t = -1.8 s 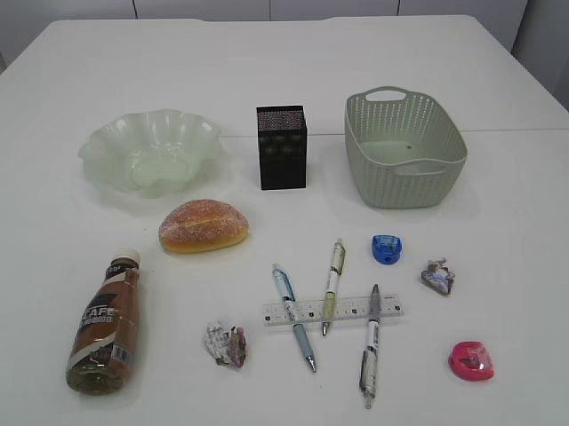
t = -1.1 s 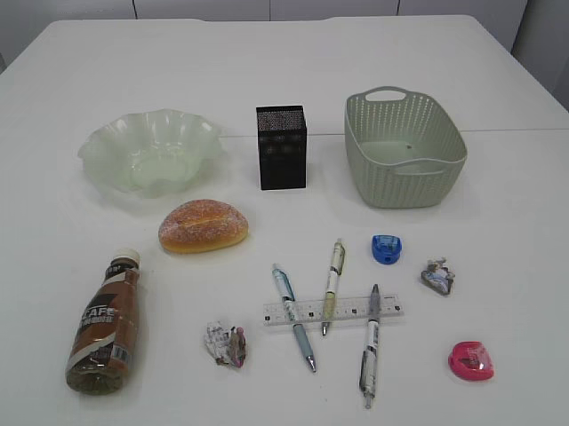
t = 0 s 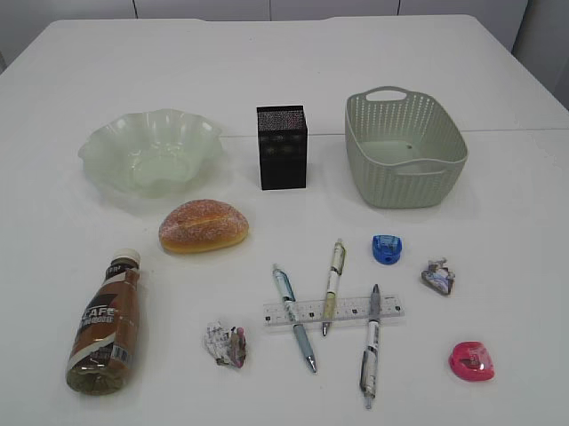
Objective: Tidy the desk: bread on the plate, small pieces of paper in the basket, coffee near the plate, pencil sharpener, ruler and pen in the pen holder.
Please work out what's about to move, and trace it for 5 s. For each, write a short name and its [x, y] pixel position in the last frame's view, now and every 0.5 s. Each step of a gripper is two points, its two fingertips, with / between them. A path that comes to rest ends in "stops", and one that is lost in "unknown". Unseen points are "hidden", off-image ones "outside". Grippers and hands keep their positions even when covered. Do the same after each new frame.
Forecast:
robot's left gripper: outside outside outside outside [76, 112]/[108, 161] [75, 183]/[109, 227] [51, 161]/[86, 210] [83, 110]/[128, 161] [139, 157]/[170, 200] [190, 164]/[212, 205] [203, 196]/[218, 237]

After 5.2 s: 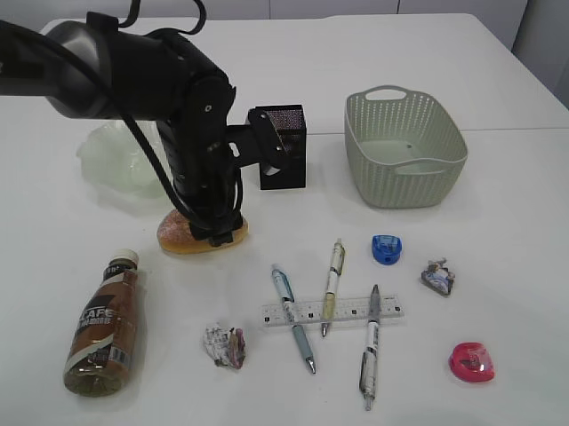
bread roll: [204, 226] [204, 226] [204, 226] [203, 227] [210, 222] [228, 207] [220, 133] [141, 98] [146, 121] [151, 135] [149, 130]
robot's left gripper: [208, 197]/[223, 238] [203, 200]/[217, 239] [198, 202]/[213, 241] [199, 207]/[213, 243] [201, 218]/[208, 234] [224, 194]/[237, 205] [215, 120]/[234, 126] [132, 89]/[153, 90] [137, 113]/[161, 113] [130, 129]/[169, 130] [129, 120]/[170, 121]

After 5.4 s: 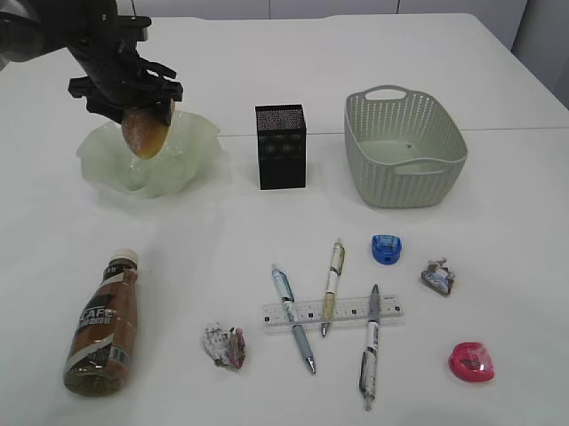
bread roll: [148, 126] [161, 146] stops
robot's left gripper: [134, 116]/[172, 116] [129, 118]/[174, 118] [119, 99]/[164, 97] [116, 66]/[162, 59] [52, 63]/[105, 56] outside/[3, 54] outside outside outside outside outside
robot's right gripper: outside outside outside outside outside outside outside [519, 242]/[567, 234] [458, 255]/[494, 246] [454, 260]/[478, 232] [431, 272]/[451, 242]

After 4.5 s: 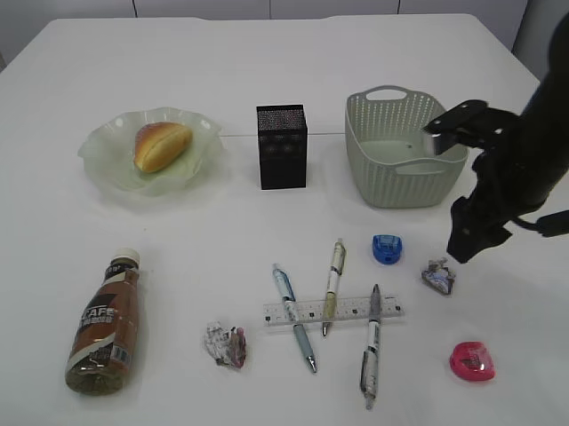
small bluish crumpled paper: [438, 277] [438, 277] [438, 277] [438, 277] [438, 277] [438, 277] [438, 277] [438, 277] [439, 277] [439, 274] [439, 250]
robot's right gripper: [457, 258]/[482, 231] [432, 272]/[452, 242] [432, 287]/[453, 258] [434, 290]/[454, 261] [431, 286]/[452, 258] [431, 291]/[452, 263] [431, 291]/[453, 263] [430, 293]/[452, 265] [433, 288]/[448, 269] [437, 282]/[443, 274] [447, 279]/[448, 279]

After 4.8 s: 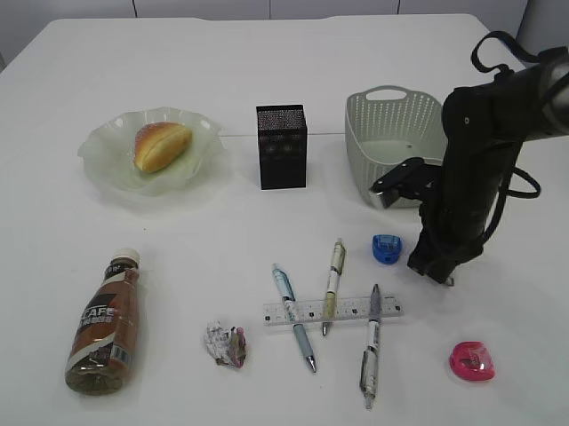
small bluish crumpled paper: [439, 272] [438, 226] [438, 180] [439, 97] [425, 94] [418, 103] [412, 123] [401, 161] [396, 162] stops
robot's right gripper: [438, 277]/[439, 276] [449, 263]/[450, 262] [437, 206]/[438, 206] [439, 87]/[440, 87] [422, 94]/[423, 94] [413, 101]/[417, 100] [398, 98]/[430, 92] [402, 123]/[443, 117] [394, 116]/[434, 117] [319, 102]/[367, 107] [249, 172]/[302, 170]

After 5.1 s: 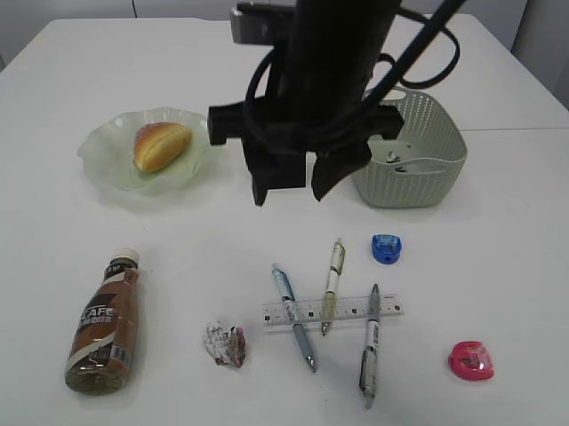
robot's right gripper: [258, 193]/[311, 189] [225, 305]/[277, 293] [210, 334]/[261, 323] [201, 338]/[250, 330] [199, 340]/[246, 332] [199, 333]/[245, 324] [202, 339]/[247, 330] [203, 343]/[248, 333] [206, 346]/[251, 336] [206, 348]/[251, 338] [205, 359]/[250, 350]

